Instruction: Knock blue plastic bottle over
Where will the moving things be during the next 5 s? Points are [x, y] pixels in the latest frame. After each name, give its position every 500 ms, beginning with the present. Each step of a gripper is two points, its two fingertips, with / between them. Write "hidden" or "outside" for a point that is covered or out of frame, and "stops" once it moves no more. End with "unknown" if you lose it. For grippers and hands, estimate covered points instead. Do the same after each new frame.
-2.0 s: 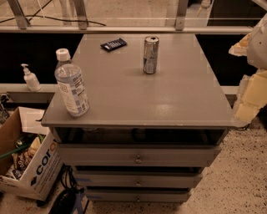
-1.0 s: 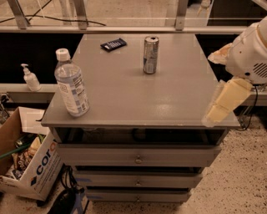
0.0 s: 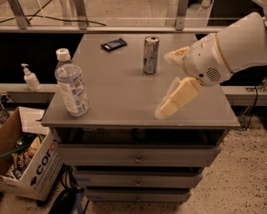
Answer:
clear plastic bottle with blue label: [72, 85] [72, 85] [72, 85] [72, 85] [72, 85] [72, 85] [72, 85] [68, 86] [69, 86] [76, 71] [82, 51]
robot gripper with yellow fingers: [159, 115]/[166, 57] [157, 116]/[166, 58] [139, 118]/[152, 64] [114, 120]/[130, 68] [89, 120]/[105, 69] [69, 120]/[85, 70] [62, 120]/[76, 72] [54, 112]/[66, 78] [55, 105]/[63, 83] [63, 91]/[70, 70] [72, 74]/[78, 53]

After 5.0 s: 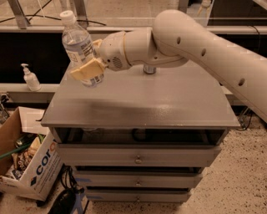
clear plastic bottle with blue label: [82, 51] [87, 45] [96, 50] [106, 62] [118, 76] [122, 82] [126, 86] [125, 90] [124, 94] stops
robot gripper with yellow fingers: [72, 74]/[78, 53] [81, 67]/[84, 47] [92, 70]/[94, 51] [104, 80]/[105, 61] [116, 93]/[117, 73] [122, 100]/[123, 79] [127, 105]/[128, 84] [127, 108]/[128, 88] [127, 112]/[129, 91] stops

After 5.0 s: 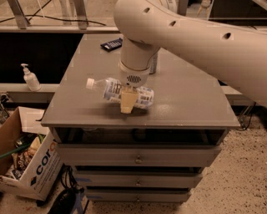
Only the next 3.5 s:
robot gripper with yellow fingers: [126, 112]/[127, 90] [126, 117]/[127, 82] [126, 121]/[128, 75] [126, 122]/[128, 75] [125, 122]/[128, 75] [125, 121]/[128, 75] [128, 120]/[130, 74] [151, 122]/[155, 73]

